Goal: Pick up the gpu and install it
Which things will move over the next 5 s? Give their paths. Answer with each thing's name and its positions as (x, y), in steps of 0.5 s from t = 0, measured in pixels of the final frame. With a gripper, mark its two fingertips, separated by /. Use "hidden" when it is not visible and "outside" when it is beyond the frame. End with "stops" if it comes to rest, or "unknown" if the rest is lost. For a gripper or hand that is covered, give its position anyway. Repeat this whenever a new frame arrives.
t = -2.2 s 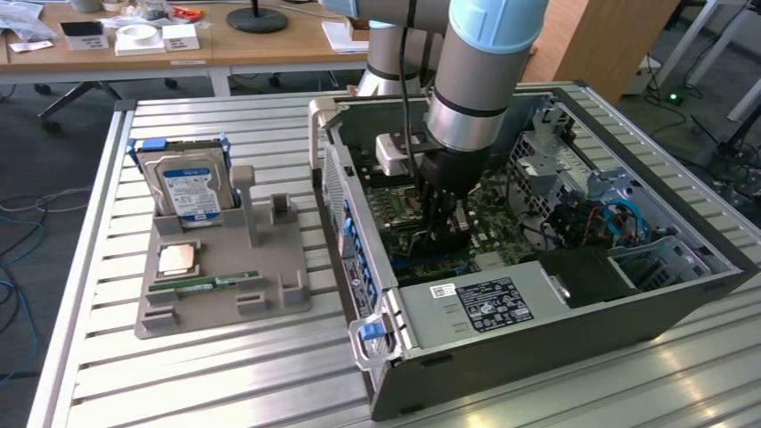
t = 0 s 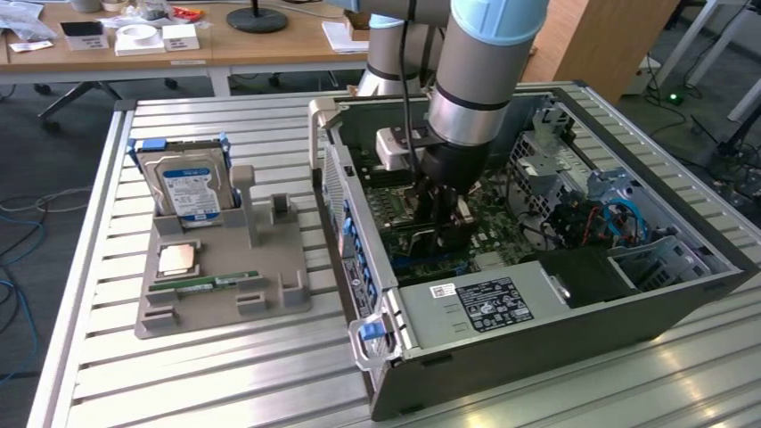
black robot gripper: (433, 247)/(422, 220) (437, 242)/(424, 212) (438, 234)/(424, 205) (441, 227)/(426, 198) (443, 221)/(429, 191) (445, 213)/(431, 184) (447, 207)/(433, 179) (448, 205)/(434, 178) (448, 204)/(435, 177) (448, 203)/(435, 176) (446, 199)/(438, 182)

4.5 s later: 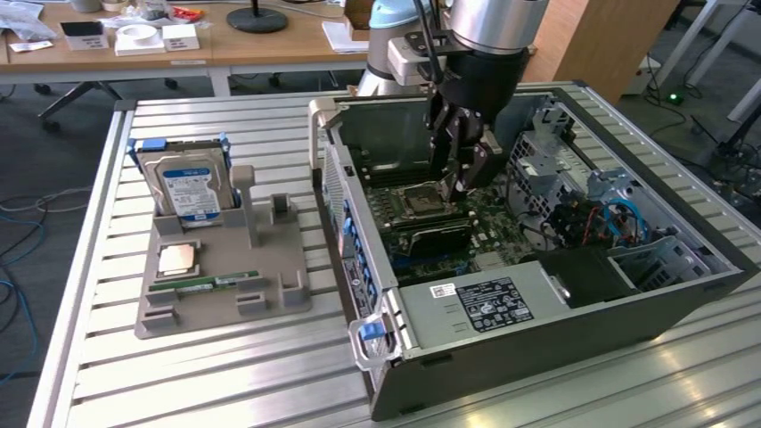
black robot gripper: (448, 203)/(435, 176) (446, 199)/(438, 182) (444, 194)/(440, 185) (442, 190)/(441, 187) (442, 191)/(441, 188) (442, 192)/(441, 189) (441, 193)/(440, 189) (441, 194)/(440, 190) (439, 199)/(437, 195) (437, 203)/(435, 200) (435, 208)/(434, 204)

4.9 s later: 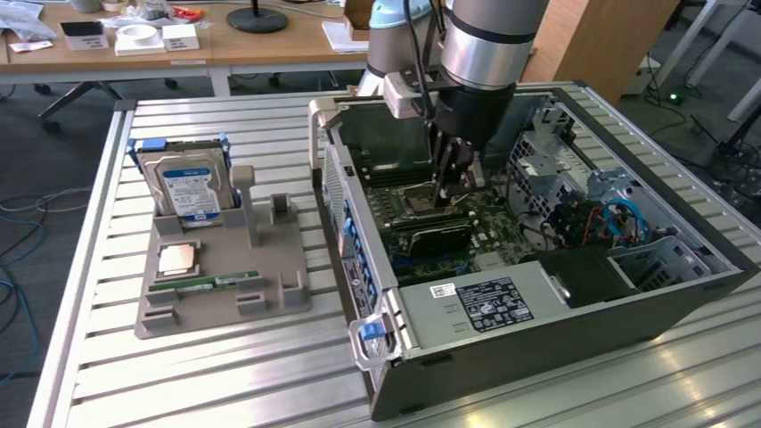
black robot gripper: (435, 207)/(434, 203) (434, 211)/(433, 208) (433, 215)/(431, 211) (432, 216)/(431, 213) (432, 218)/(430, 214) (430, 218)/(429, 214) (429, 219)/(428, 215) stops

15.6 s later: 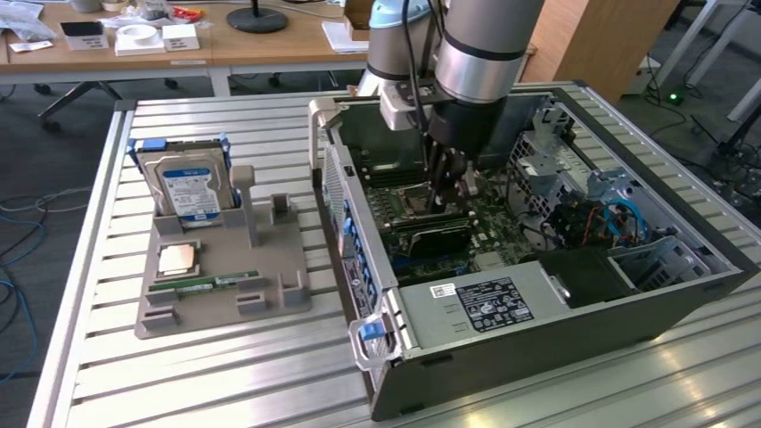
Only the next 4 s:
black robot gripper: (430, 213)/(429, 209) (433, 205)/(432, 202) (436, 199)/(435, 195) (439, 193)/(438, 189) (439, 193)/(438, 189) (439, 192)/(438, 188) (440, 190)/(439, 186) stops

